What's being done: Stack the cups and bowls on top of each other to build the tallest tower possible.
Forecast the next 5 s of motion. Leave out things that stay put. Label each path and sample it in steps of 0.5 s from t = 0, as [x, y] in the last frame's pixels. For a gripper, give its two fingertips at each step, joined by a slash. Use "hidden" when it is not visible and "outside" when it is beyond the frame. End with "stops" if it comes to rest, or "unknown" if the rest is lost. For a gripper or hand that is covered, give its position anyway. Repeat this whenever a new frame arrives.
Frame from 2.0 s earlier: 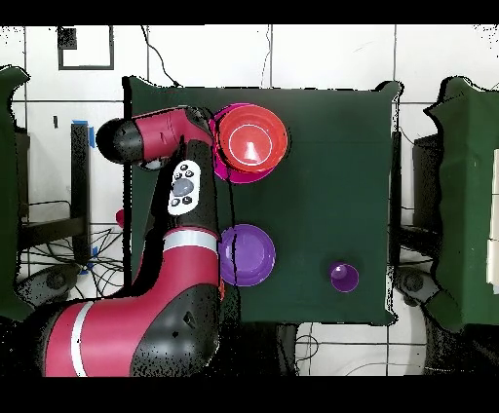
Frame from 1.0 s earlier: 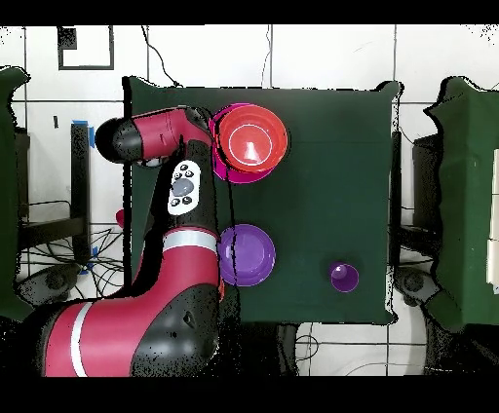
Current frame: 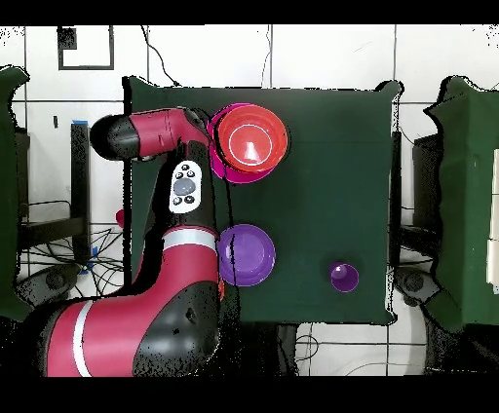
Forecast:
gripper: [155, 127]/[170, 129] [148, 127]/[163, 129] [149, 127]/[164, 130] [157, 138]/[172, 140] [162, 146]/[176, 148] [168, 143]/[171, 144] [170, 139]/[170, 139] [172, 155]/[172, 155] [171, 164]/[171, 164] [166, 149]/[166, 149] [165, 143]/[165, 143]

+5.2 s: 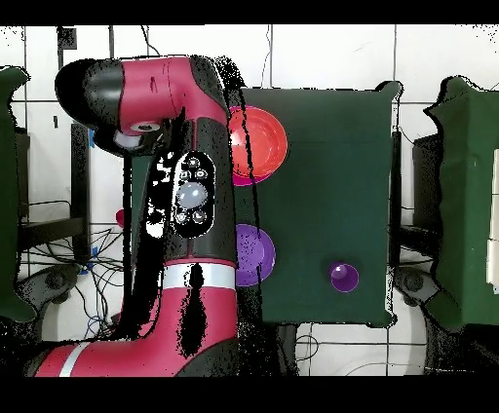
gripper: [169, 146]/[169, 146] [177, 146]/[177, 146] [178, 123]/[178, 123] [197, 115]/[197, 115] [218, 98]/[218, 98] [234, 90]/[234, 90] [246, 110]/[246, 110] [247, 123]/[247, 123] [243, 126]/[243, 126] [239, 124]/[239, 124] [230, 126]/[230, 126]

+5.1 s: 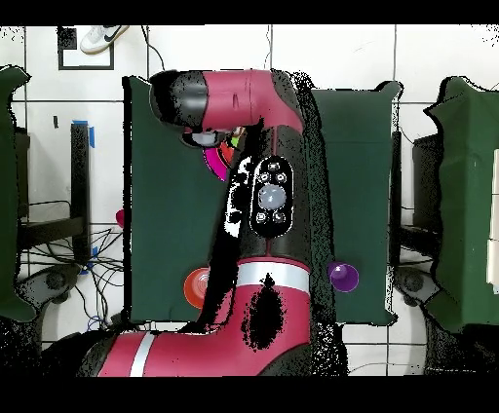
gripper: [230, 126]/[230, 126] [217, 131]/[233, 133] [214, 128]/[231, 131] [212, 128]/[229, 130] [211, 130]/[228, 132] [193, 138]/[211, 139] [184, 151]/[201, 152] [199, 164]/[217, 166] [213, 177]/[230, 178] [220, 181]/[237, 183] [225, 191]/[242, 193]

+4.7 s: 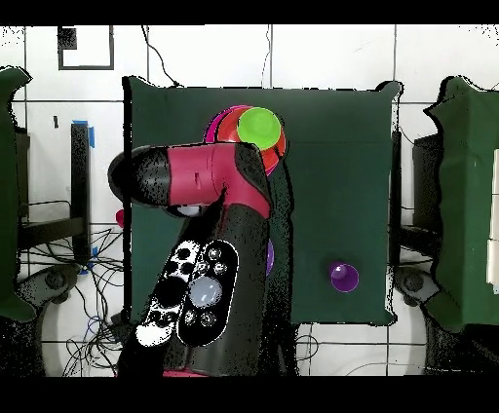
gripper: [223, 185]/[240, 187] [224, 195]/[241, 198] [223, 200]/[239, 203] [222, 197]/[237, 200] [218, 188]/[233, 192] [212, 188]/[227, 192] [205, 206]/[220, 210] [209, 221]/[224, 226] [224, 228]/[238, 235] [235, 218]/[249, 225] [224, 214]/[238, 220]

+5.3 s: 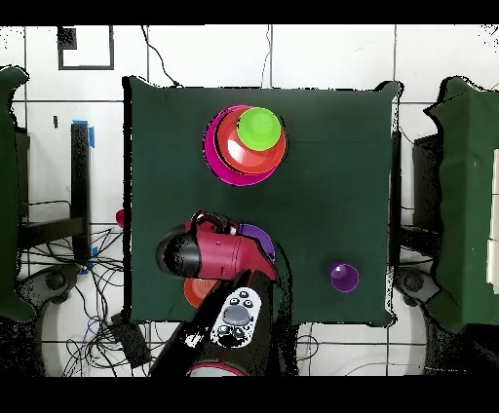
gripper: [220, 214]/[234, 220] [216, 213]/[230, 219] [218, 206]/[232, 212] [219, 213]/[231, 218] [226, 223]/[226, 223] [227, 226]/[227, 226] [218, 223]/[230, 228] [218, 220]/[232, 226] [219, 229]/[233, 235] [211, 247]/[226, 252] [202, 260]/[215, 265]

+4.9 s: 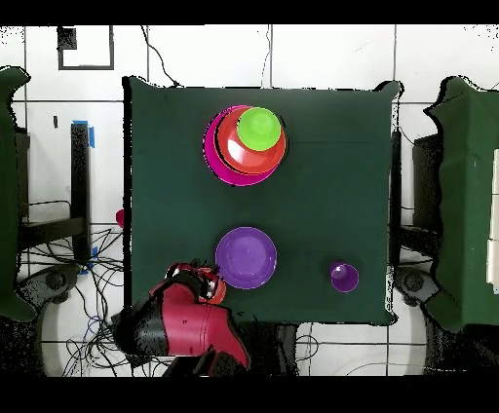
gripper: [202, 260]/[215, 265] [210, 257]/[210, 257] [212, 252]/[212, 252] [208, 253]/[223, 258] [210, 259]/[224, 264] [209, 262]/[224, 267] [212, 272]/[226, 275] [217, 277]/[231, 280] [220, 282]/[234, 284] [222, 284]/[235, 286] [220, 278]/[233, 279]

